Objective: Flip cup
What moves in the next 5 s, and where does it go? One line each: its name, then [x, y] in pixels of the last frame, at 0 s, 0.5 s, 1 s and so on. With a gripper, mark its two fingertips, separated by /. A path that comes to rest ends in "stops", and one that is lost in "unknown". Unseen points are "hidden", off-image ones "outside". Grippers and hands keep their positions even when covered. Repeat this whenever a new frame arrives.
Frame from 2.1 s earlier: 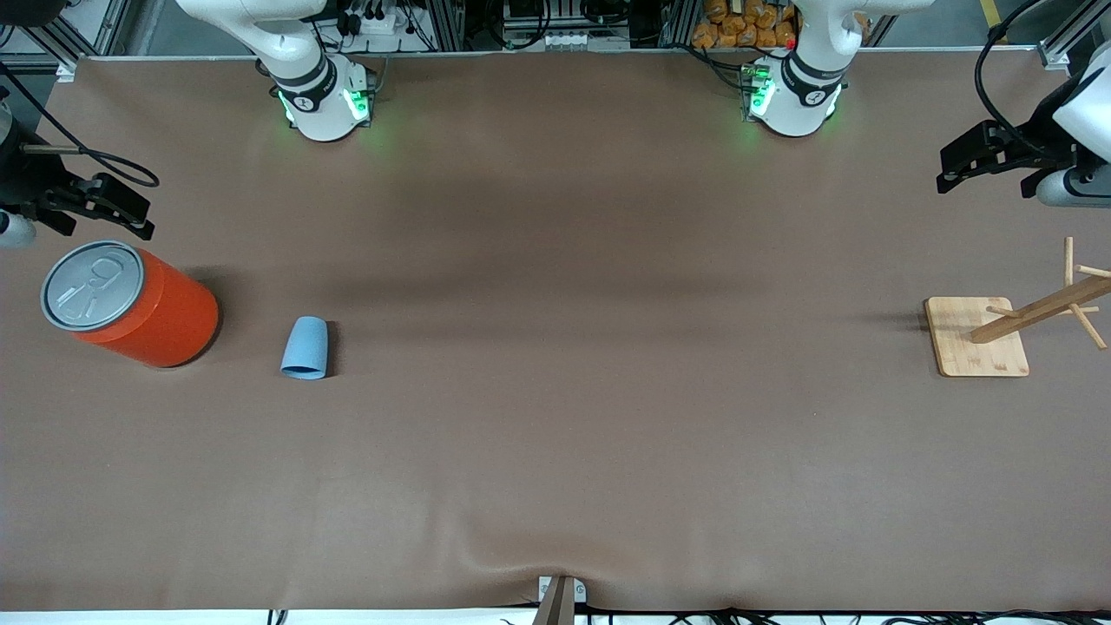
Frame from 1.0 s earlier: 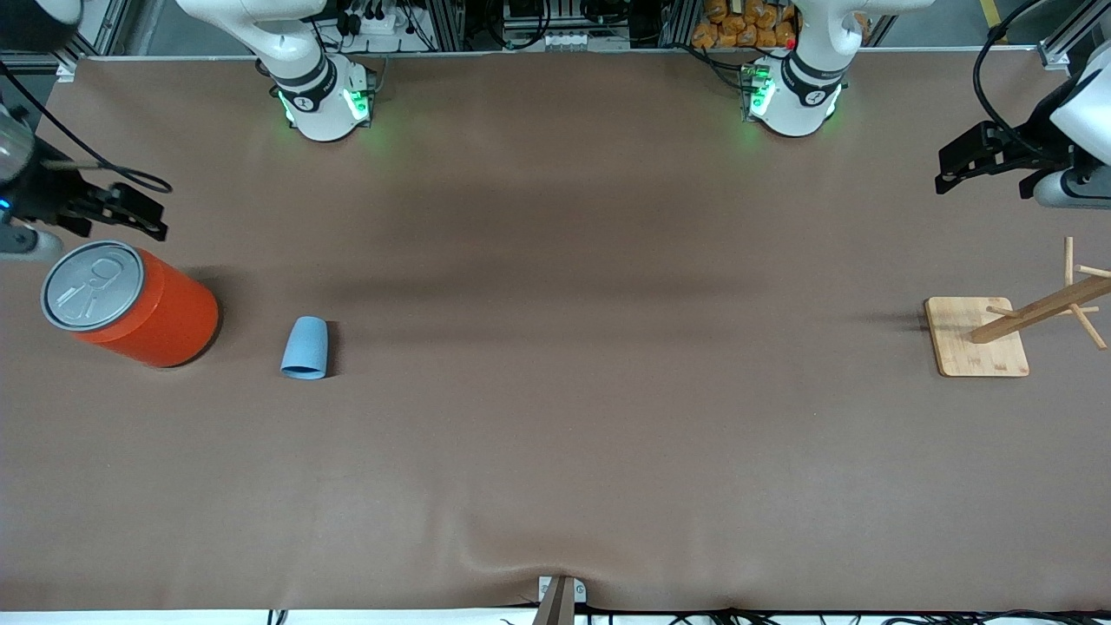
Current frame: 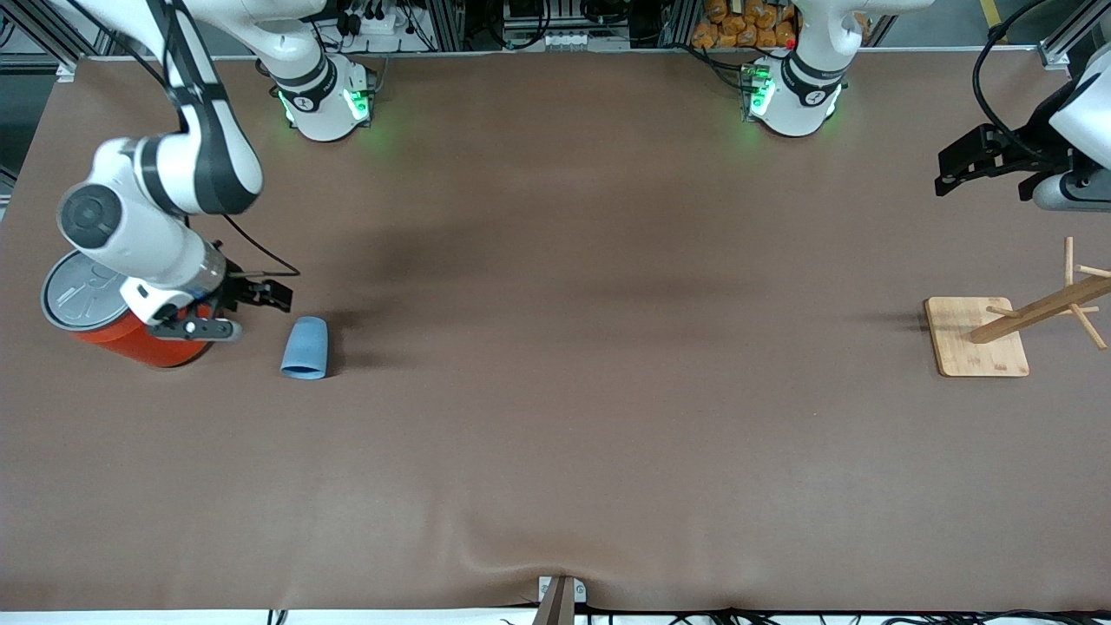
blue cup: [306, 349] [306, 349] [306, 350] [324, 352] [364, 351] [409, 348] [499, 315] [537, 297] [549, 309] [562, 302] [567, 301]
robot's left gripper: [939, 191]/[1016, 194] [931, 202]/[1006, 205] [923, 210]/[997, 213] [907, 257]/[978, 260] [876, 296]/[922, 298] [840, 310]/[871, 316] [791, 296]/[820, 314] [736, 292]/[763, 311] [704, 309]/[733, 324] [698, 325]/[726, 336] [674, 322]/[703, 331]
robot's right gripper: [236, 307]/[285, 308] [264, 336]/[310, 336] [287, 348]/[326, 347] [278, 355]/[316, 355] [306, 358]/[347, 357] [389, 349]/[432, 341] [470, 318]/[508, 292] [507, 310]/[529, 275] [544, 328]/[550, 294] [565, 317]/[564, 284] [567, 319]/[567, 287]

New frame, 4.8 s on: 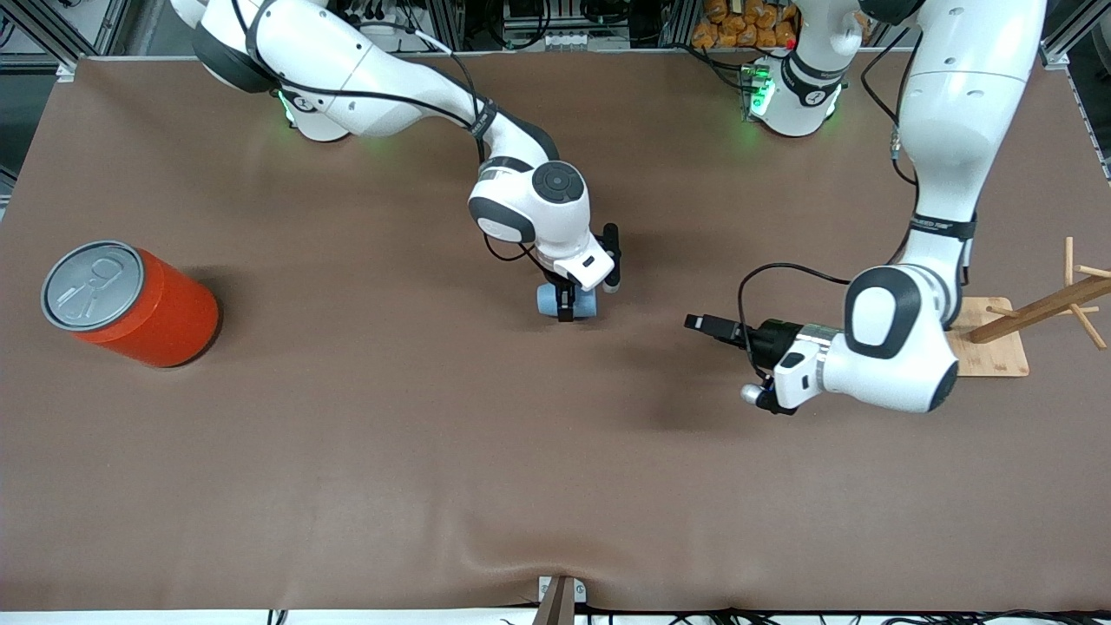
blue cup: [566, 300] [568, 301] [569, 302] [569, 302] [569, 302] [569, 302] [569, 302] [578, 309] [626, 333] [680, 356] hidden
robot's left gripper: [685, 322]/[713, 332] [659, 318]/[688, 326] [639, 314]/[664, 317] [636, 318]/[659, 318] [588, 314]/[614, 313] [573, 312]/[600, 310] [563, 307]/[584, 306] [571, 313]/[573, 313] [607, 332]/[609, 332] [672, 364]/[676, 364] [774, 400]/[778, 400]
robot's right gripper: [566, 318]/[566, 285] [569, 322]/[569, 291] [567, 325]/[569, 286] [563, 301]/[566, 258] [532, 289]/[540, 241] [457, 325]/[484, 271] [357, 414]/[404, 366] [272, 439]/[331, 412] [155, 374]/[220, 385] [102, 311]/[158, 332] [44, 227]/[102, 252]

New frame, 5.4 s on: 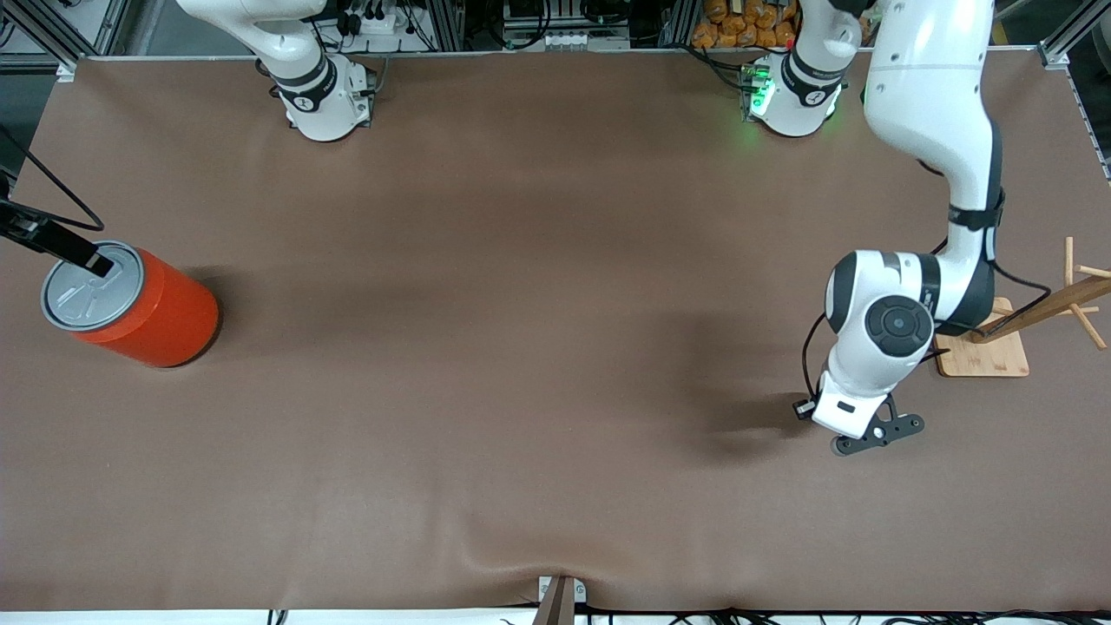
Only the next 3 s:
robot's left gripper: [819, 417]/[823, 416] [838, 430]/[848, 426] [856, 418]/[906, 401] [927, 315]/[995, 307] [953, 222]/[1031, 229] [933, 199]/[1012, 204] [927, 197]/[1004, 199]
robot's right gripper: [51, 246]/[106, 269] [25, 237]/[86, 258] [25, 233]/[96, 239] [30, 222]/[102, 227] stops

